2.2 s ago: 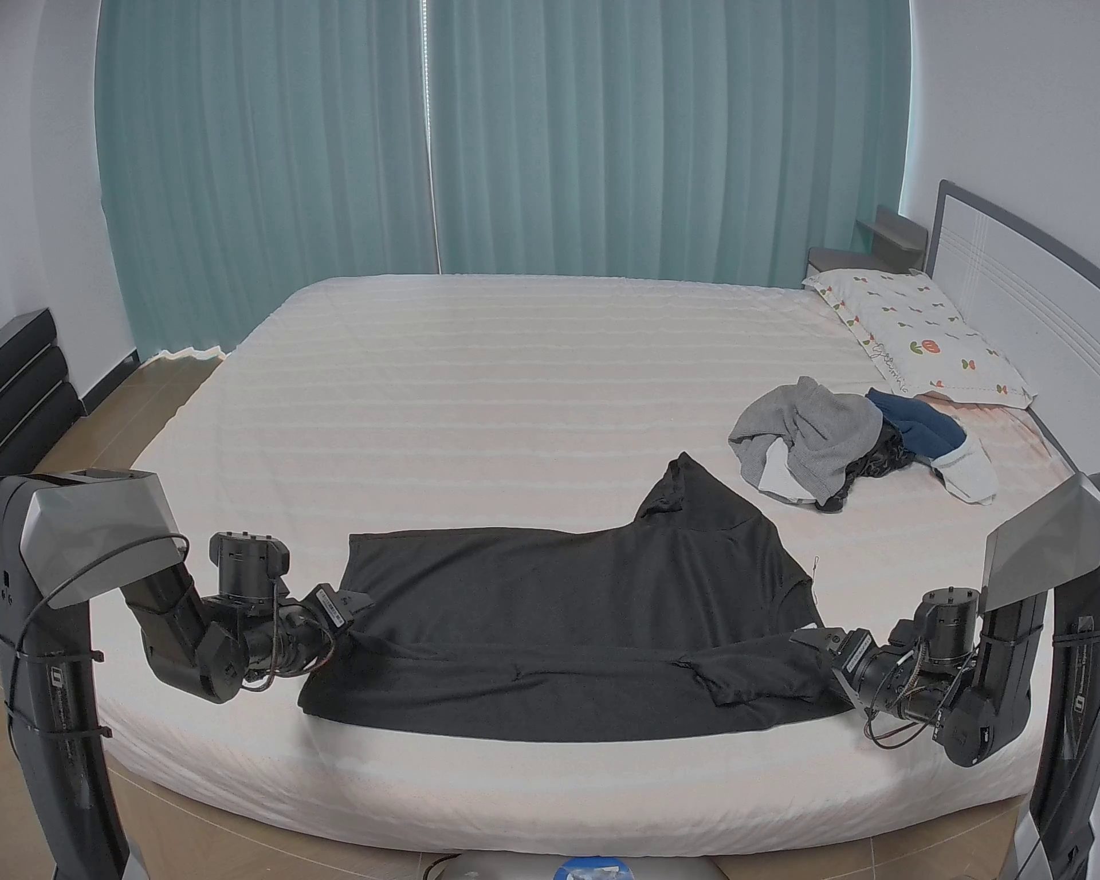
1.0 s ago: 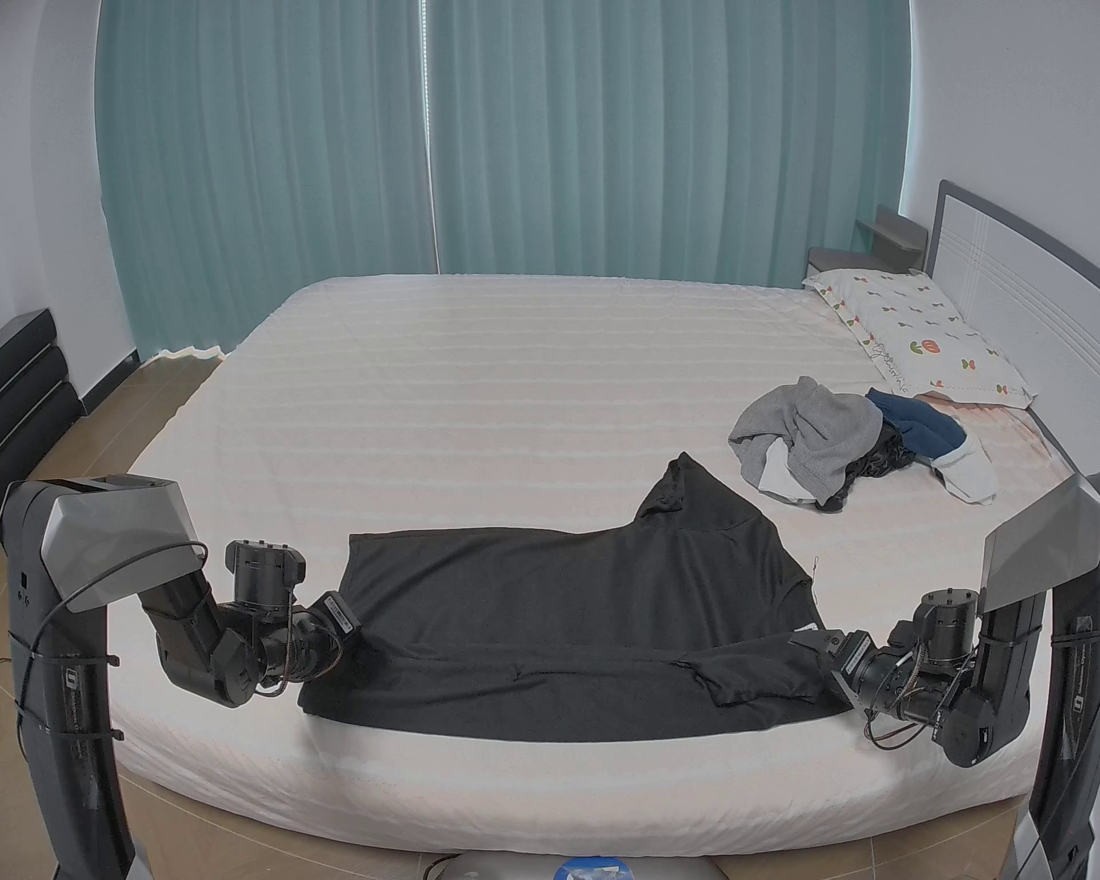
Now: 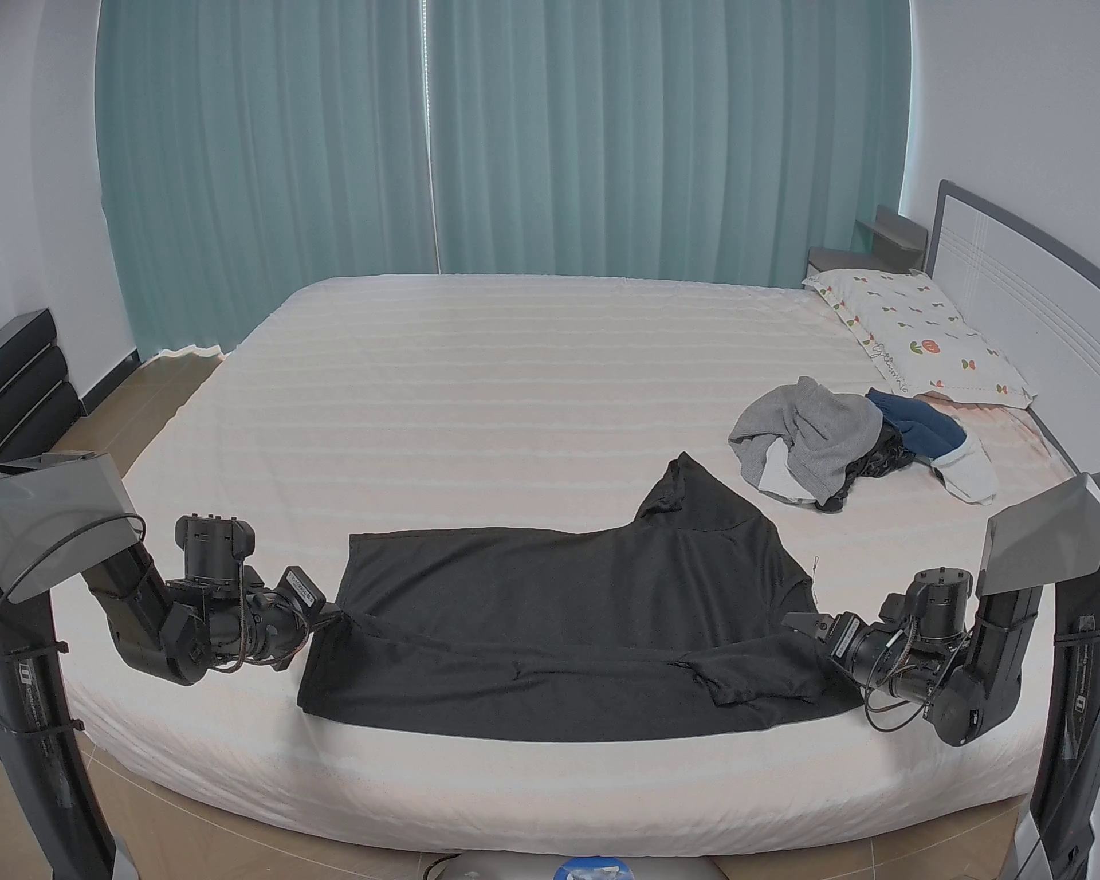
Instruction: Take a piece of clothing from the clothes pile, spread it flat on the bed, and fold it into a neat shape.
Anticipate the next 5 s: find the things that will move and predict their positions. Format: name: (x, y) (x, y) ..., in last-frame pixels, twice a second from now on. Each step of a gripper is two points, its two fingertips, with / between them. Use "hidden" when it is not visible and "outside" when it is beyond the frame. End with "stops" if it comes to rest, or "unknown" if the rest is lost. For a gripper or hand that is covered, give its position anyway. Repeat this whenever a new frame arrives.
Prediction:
black T-shirt: (595, 624) (595, 624) (595, 624) (595, 624) (594, 620) (593, 609) (589, 591) stops
robot's left gripper: (335, 614)/(337, 611) (335, 615)/(337, 611) (335, 615)/(337, 612) (331, 623)/(334, 620) (320, 642)/(352, 604) (315, 649)/(357, 595) stops
robot's right gripper: (790, 612)/(830, 645) (781, 612)/(821, 644) (804, 622)/(807, 624) (817, 605)/(819, 607) (802, 597)/(829, 621) (796, 614)/(833, 652) (771, 627)/(810, 666) (747, 615)/(785, 658) (746, 610)/(785, 653) (748, 608)/(788, 652) (771, 626)/(774, 629)

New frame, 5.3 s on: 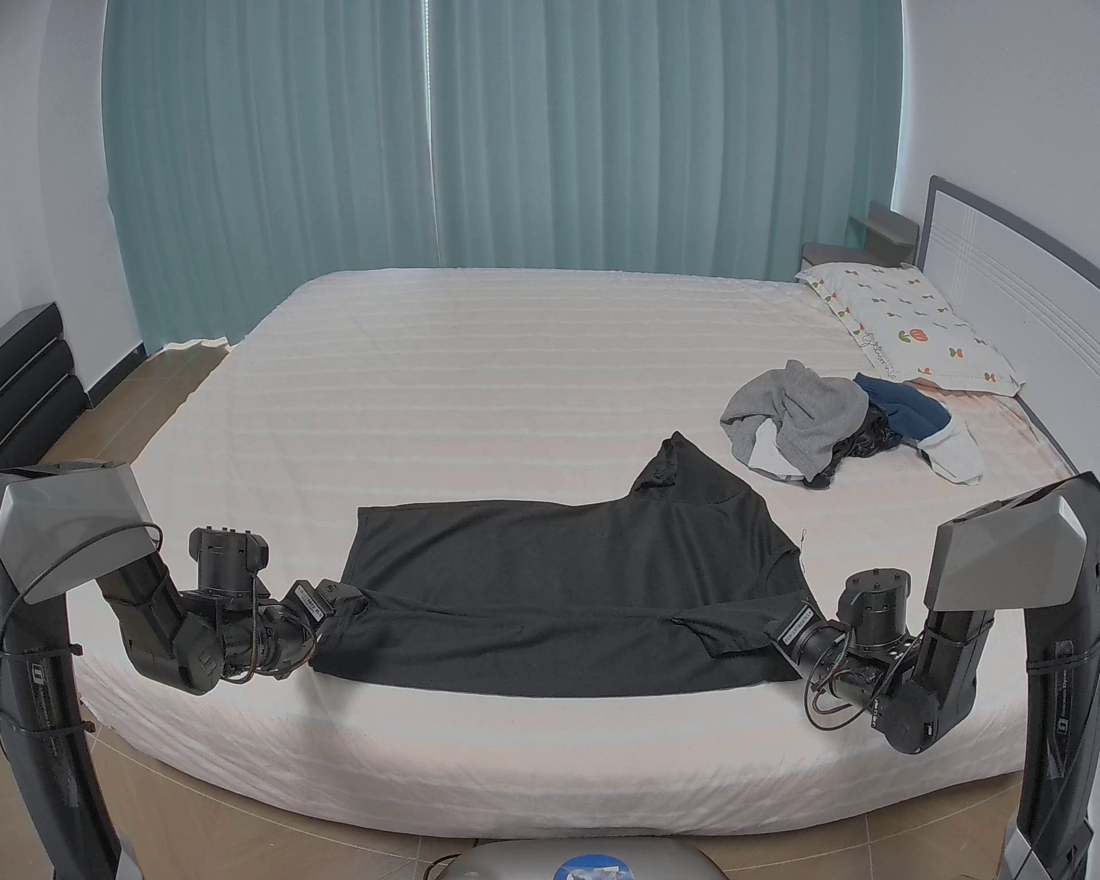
black T-shirt: (589, 588) (589, 588) (589, 588) (591, 588) (591, 588) (591, 588) (593, 588) (593, 588) (593, 588) (595, 588) (612, 596)
robot's right gripper: (772, 620)/(774, 622) (778, 587)/(780, 590) (783, 598)/(786, 601) (773, 605)/(816, 649) (778, 586)/(819, 633) (772, 576)/(809, 622) (798, 588)/(800, 591) (800, 581)/(802, 585) (799, 549)/(830, 600) (822, 532)/(848, 587) (819, 532)/(846, 587)

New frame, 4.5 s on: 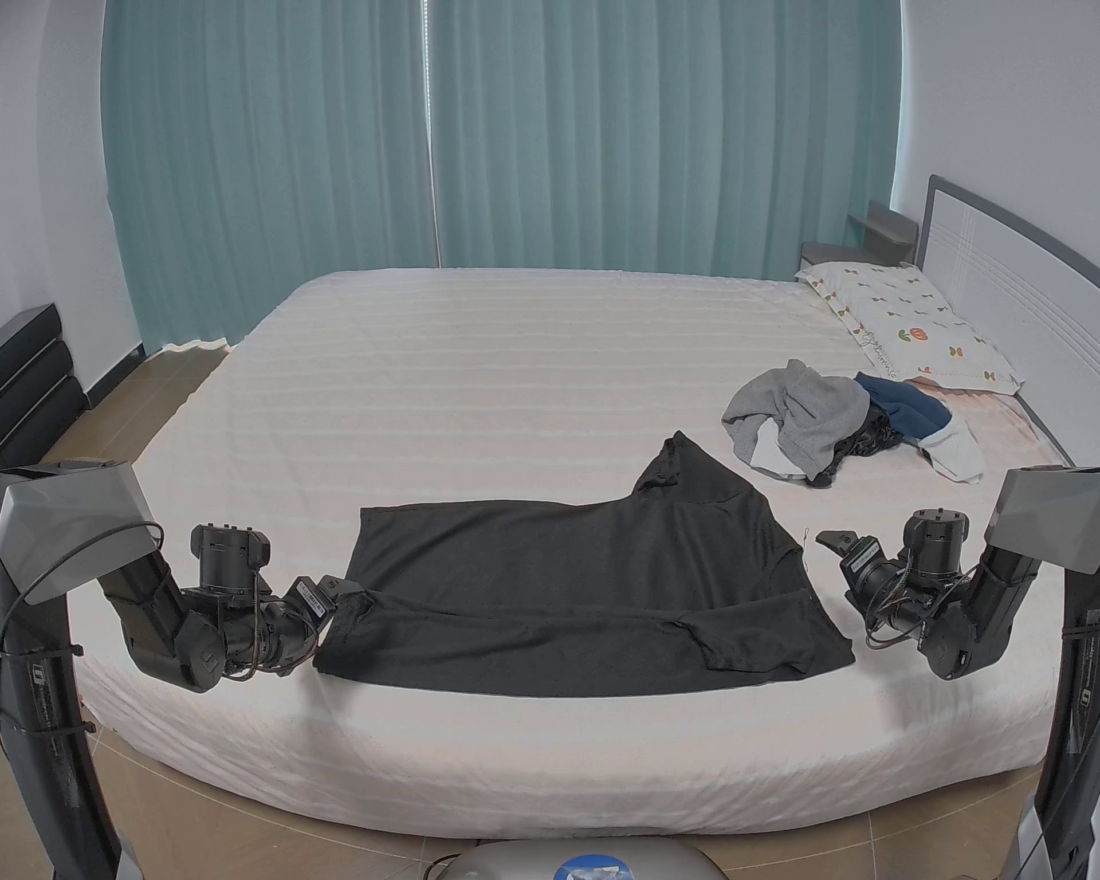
black T-shirt: (595, 588) (612, 596) (599, 607) (586, 617) (576, 626) stops
robot's left gripper: (316, 646)/(358, 592) (316, 648)/(357, 594) (316, 647)/(357, 592) (321, 646)/(363, 591) (306, 584)/(344, 526) (306, 514)/(345, 463) (319, 547)/(363, 508) (329, 551)/(371, 516) (335, 535)/(337, 532) (326, 539)/(328, 536) (324, 541)/(327, 539)
robot's right gripper: (822, 532)/(848, 587) (819, 532)/(846, 587) (818, 534)/(845, 589) (817, 536)/(844, 590) (811, 545)/(835, 602) (805, 555)/(830, 611) (800, 562)/(826, 617) (799, 563)/(826, 618) (785, 560)/(818, 610) (744, 488)/(792, 524) (714, 489)/(764, 518)

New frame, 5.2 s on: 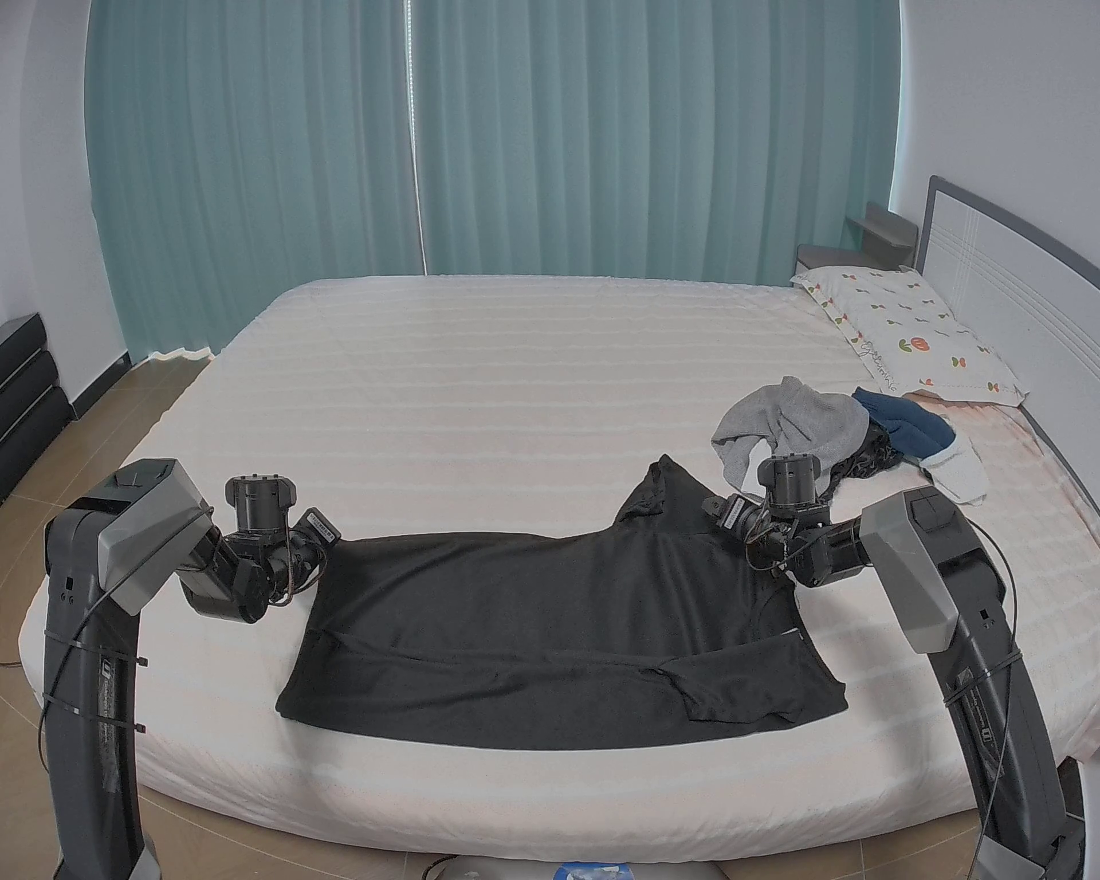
black T-shirt: (576, 627) (576, 627) (573, 622) (569, 618) (566, 617) (564, 620) (560, 614) (560, 614) (566, 631) (572, 648) (576, 658)
robot's left gripper: (324, 542)/(326, 539) (324, 541)/(326, 538) (319, 538)/(321, 535) (302, 520)/(305, 517) (303, 524)/(305, 521) (290, 533)/(293, 530) (287, 514)/(290, 511) (289, 521)/(292, 518) (290, 582)/(293, 581) (300, 630)/(303, 630) (268, 646)/(331, 636)
robot's right gripper: (709, 499)/(758, 528) (719, 499)/(750, 518) (745, 493)/(748, 495) (757, 466)/(759, 468) (761, 483)/(764, 485) (773, 493)/(775, 495) (773, 468)/(776, 470) (771, 476)/(773, 478) (785, 541)/(787, 542) (788, 583)/(791, 584) (771, 566)/(815, 588)

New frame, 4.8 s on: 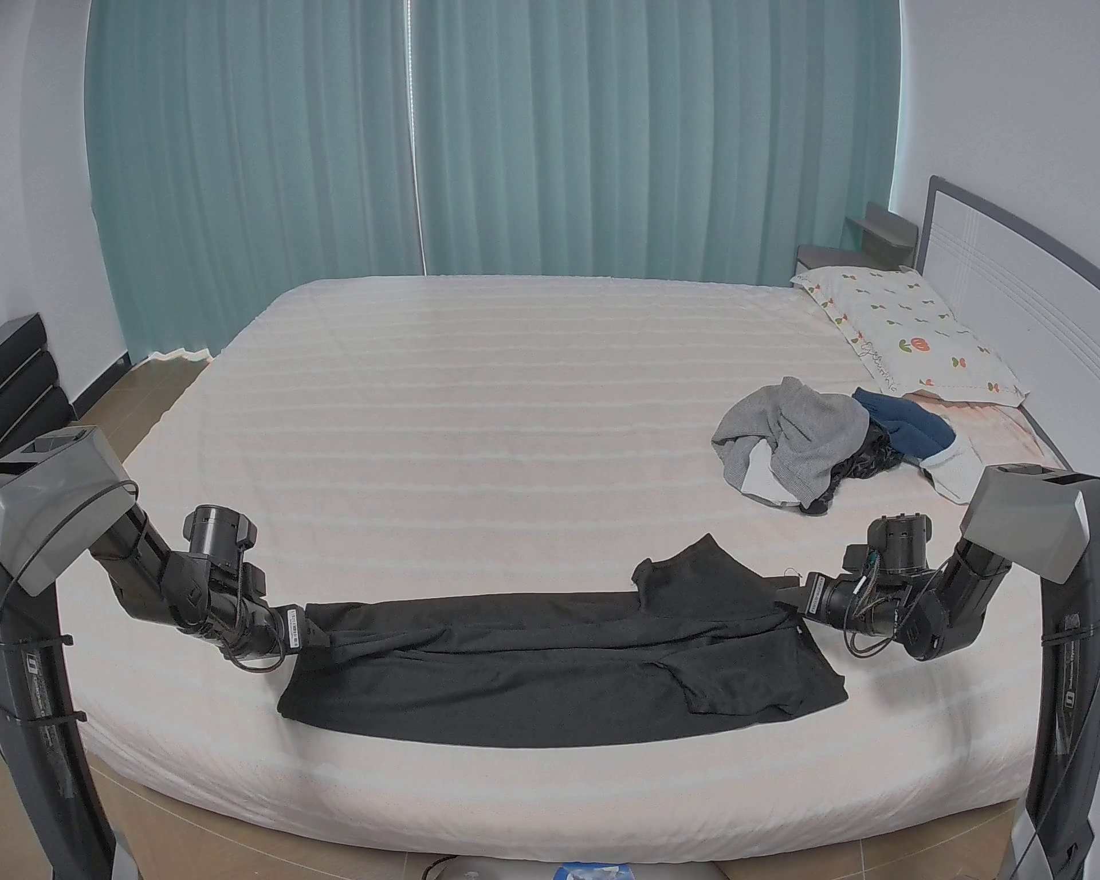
robot's left gripper: (278, 651)/(325, 644) (270, 626)/(329, 600) (300, 620)/(355, 585) (329, 609)/(333, 606) (327, 613)/(331, 611) (302, 628)/(356, 594) (306, 618)/(354, 577) stops
robot's right gripper: (782, 587)/(799, 594) (776, 536)/(814, 573) (769, 536)/(801, 582) (764, 539)/(797, 583) (785, 559)/(787, 562) (778, 520)/(811, 560) (746, 532)/(785, 570) (740, 551)/(778, 585) (765, 576)/(767, 578) (783, 598)/(785, 599) (785, 618)/(788, 619)

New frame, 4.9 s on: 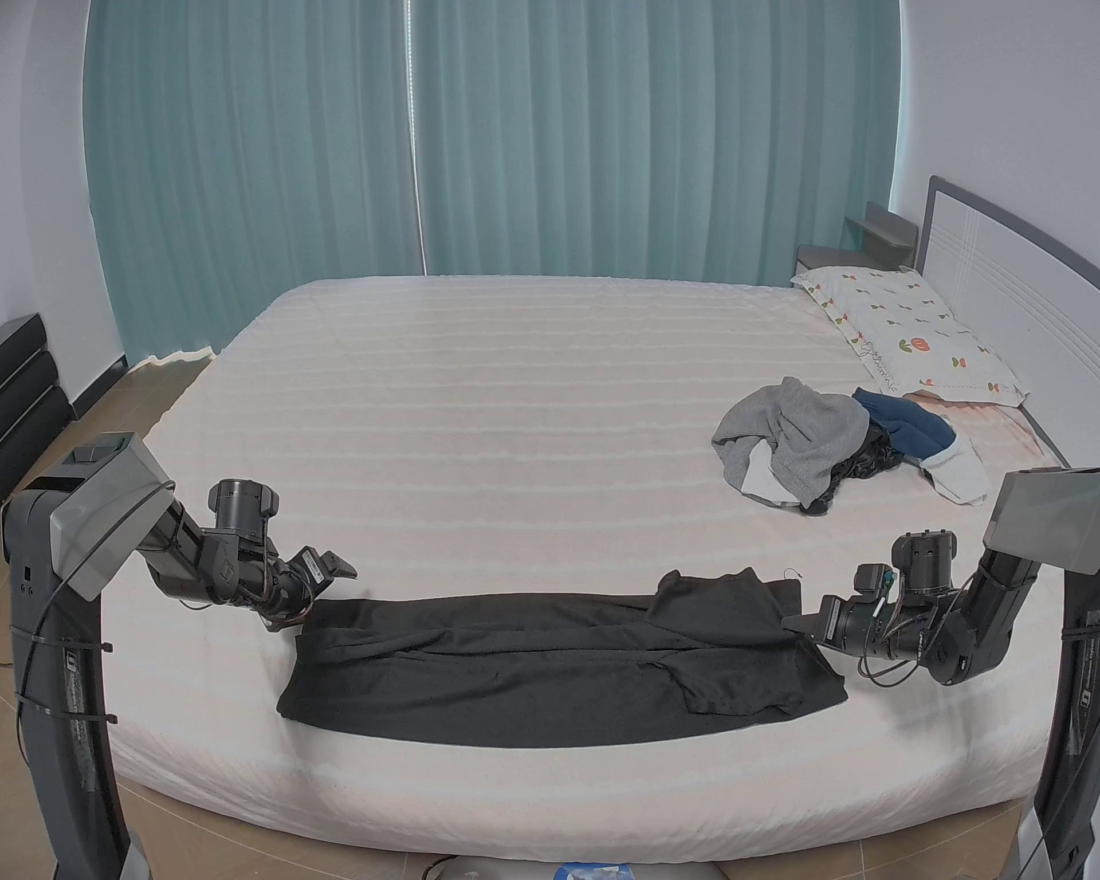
black T-shirt: (569, 663) (569, 663) (569, 663) (569, 663) (569, 663) (567, 661) (566, 660) (566, 660) (560, 639) (557, 626) (564, 657)
robot's left gripper: (305, 617)/(353, 576) (297, 596)/(345, 551) (284, 651)/(336, 607) (290, 663)/(339, 613) (306, 641)/(309, 638) (296, 602)/(299, 599) (291, 593)/(293, 590) (292, 592)/(295, 590) (293, 565)/(296, 562) (294, 511)/(295, 508) (300, 607)/(303, 605)
robot's right gripper: (785, 615)/(788, 616) (766, 576)/(812, 600) (761, 573)/(808, 619) (760, 592)/(808, 639) (748, 604)/(799, 649) (738, 610)/(788, 660) (742, 597)/(790, 650) (766, 611)/(769, 615) (774, 568)/(776, 571) (780, 497)/(781, 500) (773, 593)/(776, 595)

